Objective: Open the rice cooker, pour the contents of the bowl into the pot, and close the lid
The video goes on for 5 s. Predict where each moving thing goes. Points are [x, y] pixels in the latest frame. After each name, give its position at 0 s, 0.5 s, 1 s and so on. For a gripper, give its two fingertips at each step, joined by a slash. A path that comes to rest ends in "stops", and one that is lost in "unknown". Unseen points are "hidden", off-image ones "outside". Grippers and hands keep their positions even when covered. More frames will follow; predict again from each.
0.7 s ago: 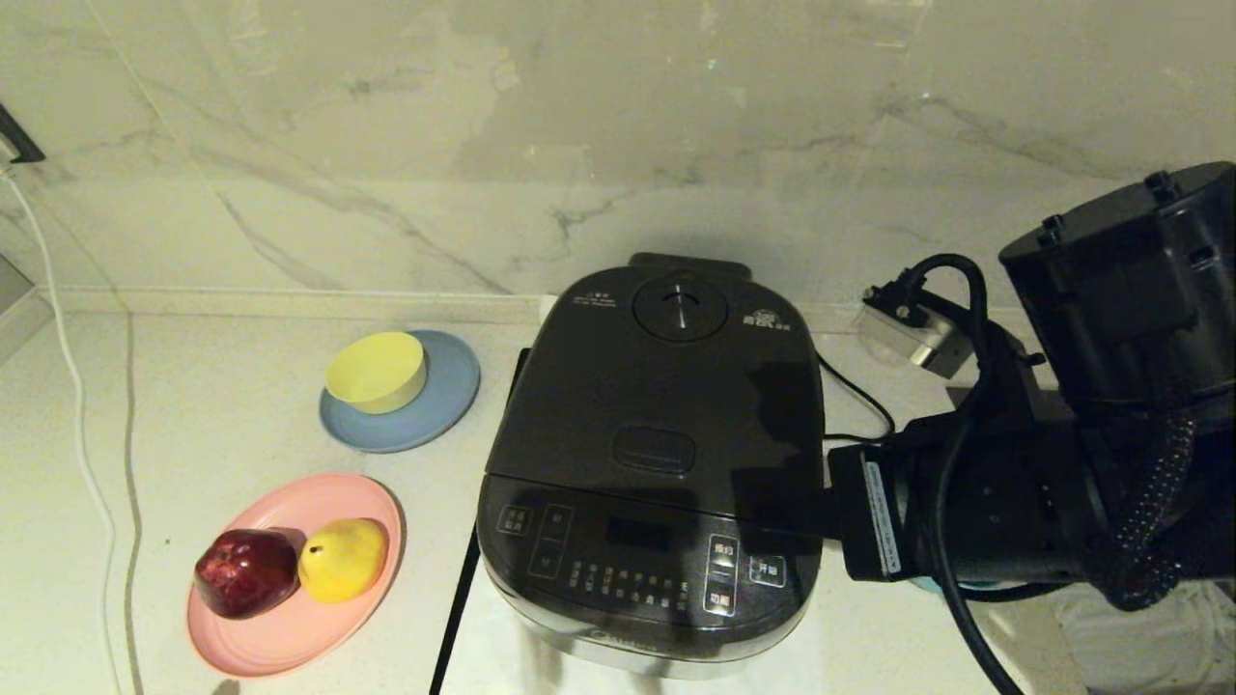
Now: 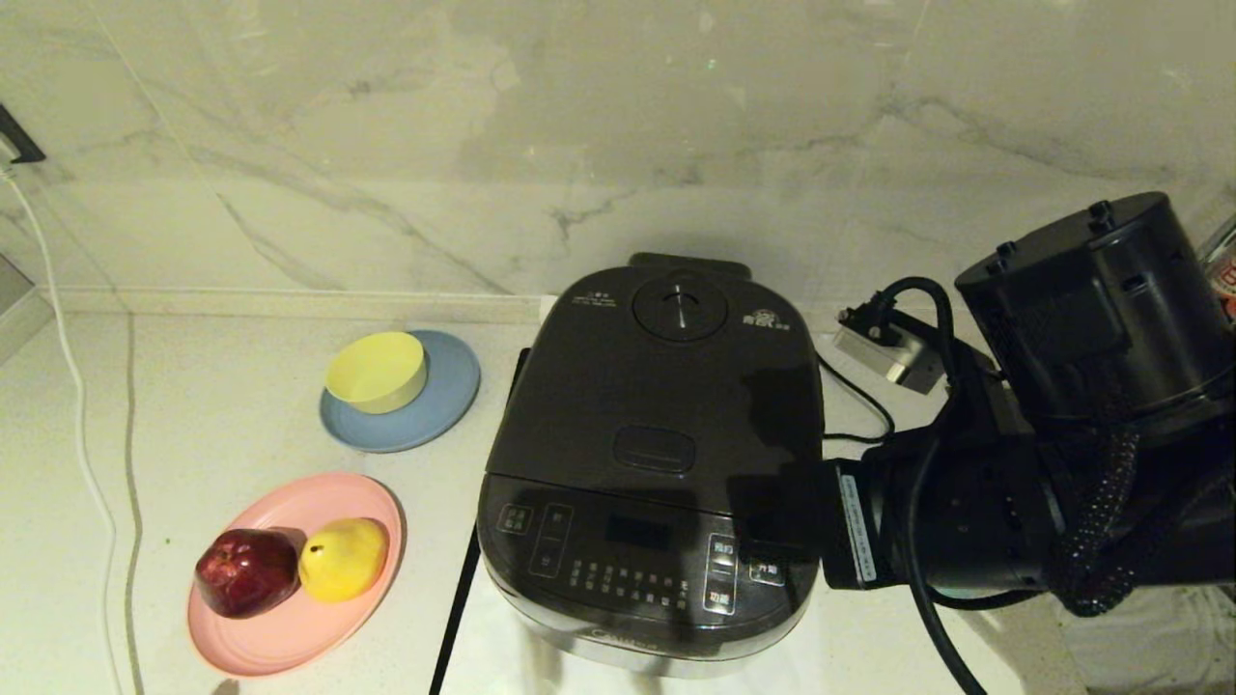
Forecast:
robot's right gripper: [746, 537]/[748, 537] [749, 557]/[750, 557] [751, 564]/[752, 564] [752, 575]/[754, 575] [741, 570]/[743, 570] [741, 575]/[743, 575] [745, 576]/[747, 576] [761, 571]/[763, 571] [834, 500]/[835, 500] [1224, 356]/[1226, 357] outside

